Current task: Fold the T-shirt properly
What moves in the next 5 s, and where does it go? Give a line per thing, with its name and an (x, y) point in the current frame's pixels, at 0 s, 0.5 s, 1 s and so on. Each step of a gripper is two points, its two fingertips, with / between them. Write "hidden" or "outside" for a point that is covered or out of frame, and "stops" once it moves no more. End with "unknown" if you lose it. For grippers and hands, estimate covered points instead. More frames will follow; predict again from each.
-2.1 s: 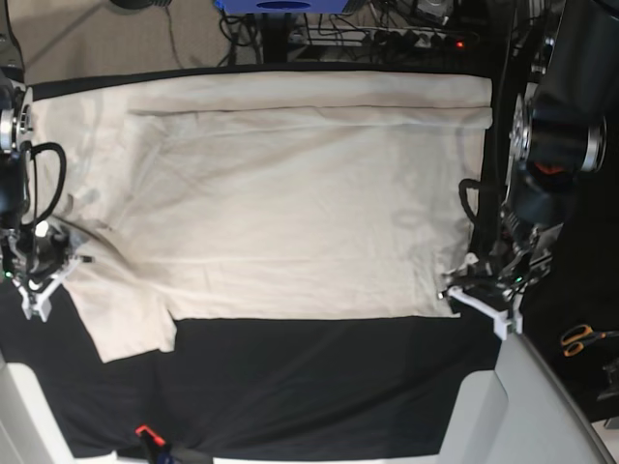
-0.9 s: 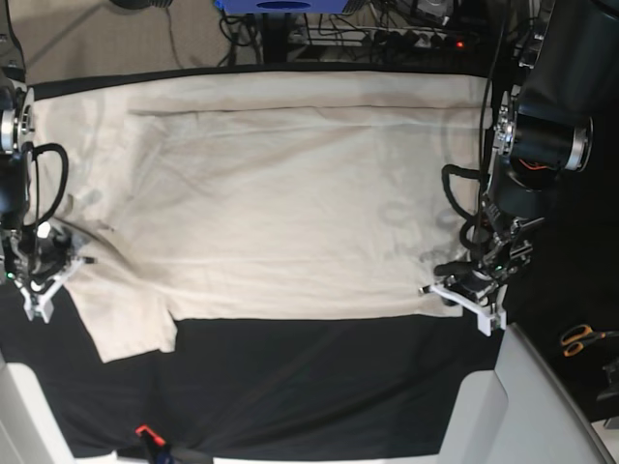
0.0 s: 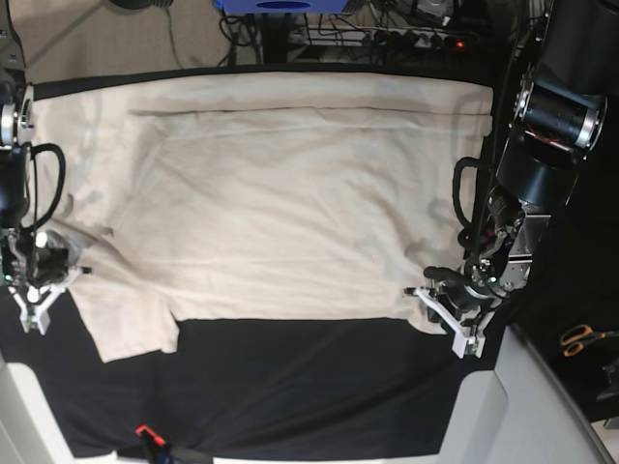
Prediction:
robot's left gripper: (434, 318)/(433, 318) (445, 310)/(443, 310) (449, 306)/(447, 306) stops
robot's right gripper: (68, 282)/(61, 281) (66, 297)/(38, 289) (72, 272)/(57, 269) (62, 295)/(56, 294) (62, 297)/(28, 290) (59, 274)/(37, 268) (73, 277)/(50, 273) (74, 274)/(52, 271) (67, 264)/(45, 260) (61, 266)/(58, 265) (58, 286)/(56, 286)

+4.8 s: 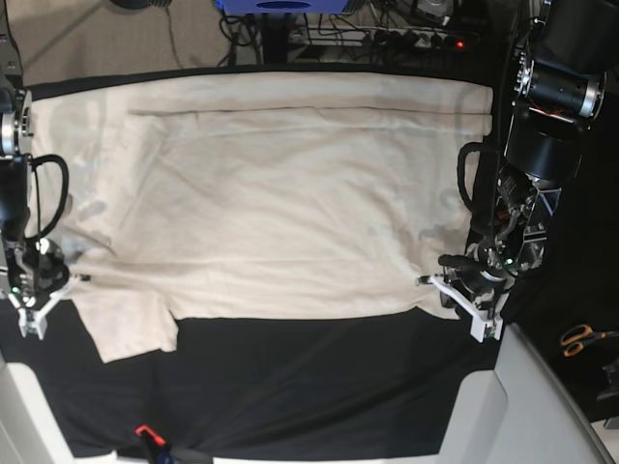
cream T-shirt: (255, 201) (252, 200) (245, 190) (240, 178) (240, 176) (240, 175) (240, 175) (240, 174) (247, 176) (249, 159) (251, 149)
robot's left gripper: (447, 303)/(446, 303) (434, 296)/(433, 296) (455, 273)/(453, 273) (464, 227)/(462, 227) (446, 204)/(445, 204) (450, 189)/(448, 189) (445, 194)/(443, 193) (446, 208)/(445, 208) (466, 246)/(464, 246) (464, 232)/(462, 231) (468, 187)/(467, 186)
robot's right gripper: (57, 283)/(55, 283) (61, 288)/(58, 287) (52, 271)/(50, 271) (55, 234)/(50, 234) (69, 297)/(37, 293) (91, 285)/(62, 282) (87, 283)/(85, 283) (74, 306)/(71, 307) (54, 305)/(52, 306) (33, 261)/(31, 261) (45, 200)/(43, 200)

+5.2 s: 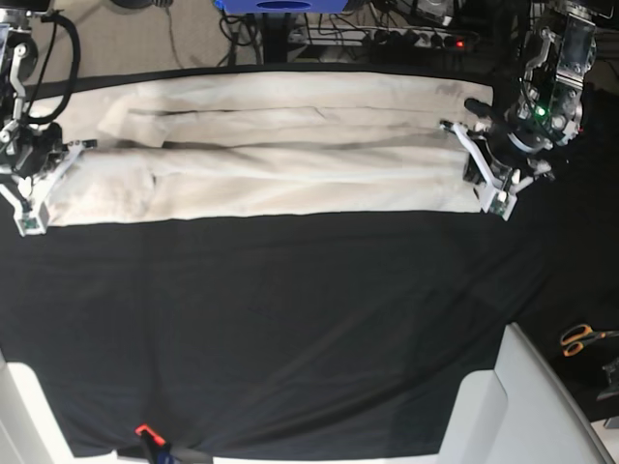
robot's left gripper: (470, 179)/(468, 179) (461, 148)/(459, 147) (444, 132)/(443, 131) (447, 133)/(445, 133) (466, 144)/(453, 139) (435, 182)/(434, 182) (433, 170)/(433, 170) (436, 167)/(435, 167) (441, 184)/(441, 184) (508, 188)/(487, 191) (513, 151)/(476, 152)
robot's right gripper: (59, 175)/(56, 175) (55, 162)/(52, 162) (57, 153)/(54, 153) (60, 146)/(57, 146) (62, 150)/(33, 146) (59, 233)/(37, 232) (43, 224)/(40, 223) (27, 222)/(24, 222) outside (23, 189)/(19, 189) (27, 168)/(23, 168)

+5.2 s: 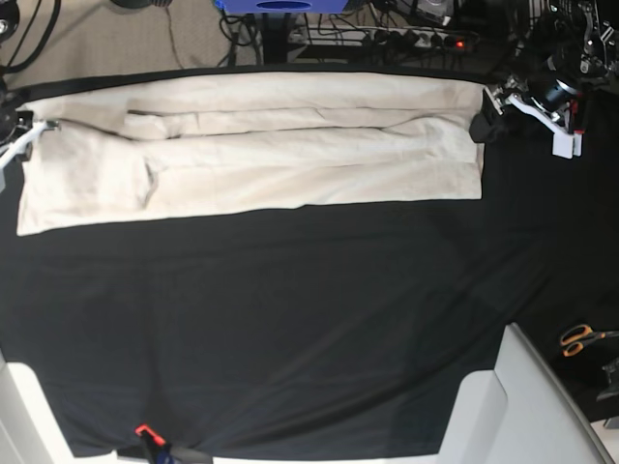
cream T-shirt: (247, 145) (247, 145) (247, 145) (263, 145) (270, 146) (237, 148) (227, 149) (223, 149) stops
robot's left gripper: (512, 136)/(477, 141) (484, 146)/(445, 150) (458, 149)/(441, 151) (483, 154)/(481, 155) (471, 169)/(468, 169) (344, 173)/(340, 172) (274, 166)/(271, 165) (256, 163)/(253, 161) (257, 167)/(254, 165) (233, 158)/(210, 141) (219, 192)/(194, 171)

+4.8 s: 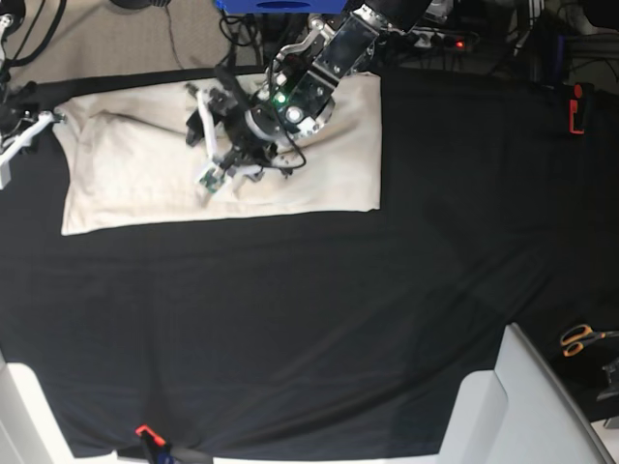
robot's left gripper: (217, 164)/(192, 143) (249, 218)/(242, 213) (482, 147)/(482, 147) (515, 120)/(515, 120) (513, 116)/(513, 116) (500, 112)/(499, 112) stops
robot's right gripper: (33, 155)/(30, 155) (67, 161)/(63, 162) (224, 146)/(220, 149) (256, 104)/(252, 106) (228, 128)/(223, 130) (259, 171)/(255, 173) (221, 203)/(217, 205) (94, 239)/(67, 235) (47, 179)/(28, 158) (104, 172)/(79, 158) (125, 163)/(109, 157)

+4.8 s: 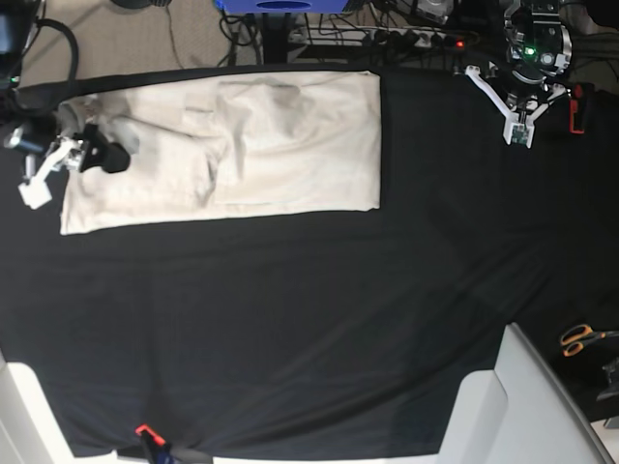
cream T-shirt: (221, 149) (201, 156) (182, 164) (193, 163) (213, 161) (224, 157) stops
robot's right gripper: (123, 169)/(99, 159) (121, 168)/(118, 167) (74, 201)/(72, 200) (107, 201)/(103, 202) (185, 175)/(180, 176) (235, 168)/(230, 170) (246, 167)/(241, 168) (294, 155)/(256, 164) (336, 126)/(301, 140) (196, 201)/(183, 203) (182, 178)/(181, 178)

